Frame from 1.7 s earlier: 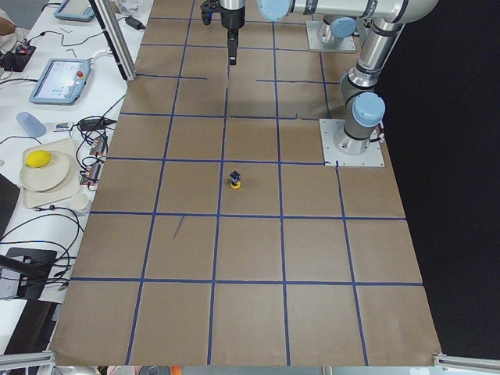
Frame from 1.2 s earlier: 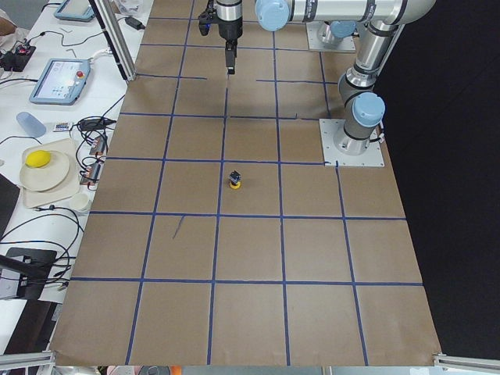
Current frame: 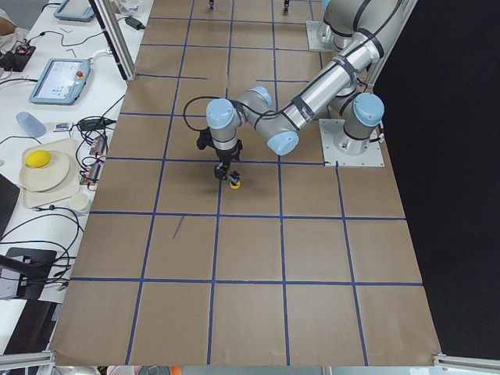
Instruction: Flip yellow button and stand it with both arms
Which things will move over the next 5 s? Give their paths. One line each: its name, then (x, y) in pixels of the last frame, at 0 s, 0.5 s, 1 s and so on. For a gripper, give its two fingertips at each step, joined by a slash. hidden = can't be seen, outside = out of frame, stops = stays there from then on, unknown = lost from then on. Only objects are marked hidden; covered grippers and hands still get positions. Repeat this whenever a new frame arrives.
left gripper: (220, 179)/(223, 172) (224, 179)/(227, 173) (227, 178)/(230, 174) (230, 161)/(233, 157) (232, 114)/(235, 111) (235, 68)/(237, 64) (246, 22)/(247, 20) (248, 7)/(248, 4) stops

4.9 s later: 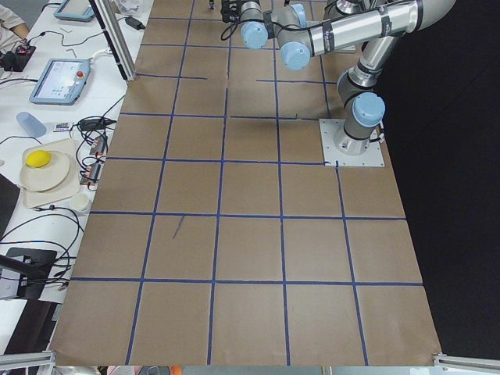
left gripper: (249, 8)/(249, 5) (249, 8)/(249, 5) (249, 8)/(249, 4) (249, 10)/(249, 3) (248, 16)/(249, 10) (245, 30)/(246, 24) (240, 57)/(240, 51) (237, 75)/(237, 69) (235, 71)/(235, 65) (233, 68)/(233, 62) (232, 67)/(232, 61)

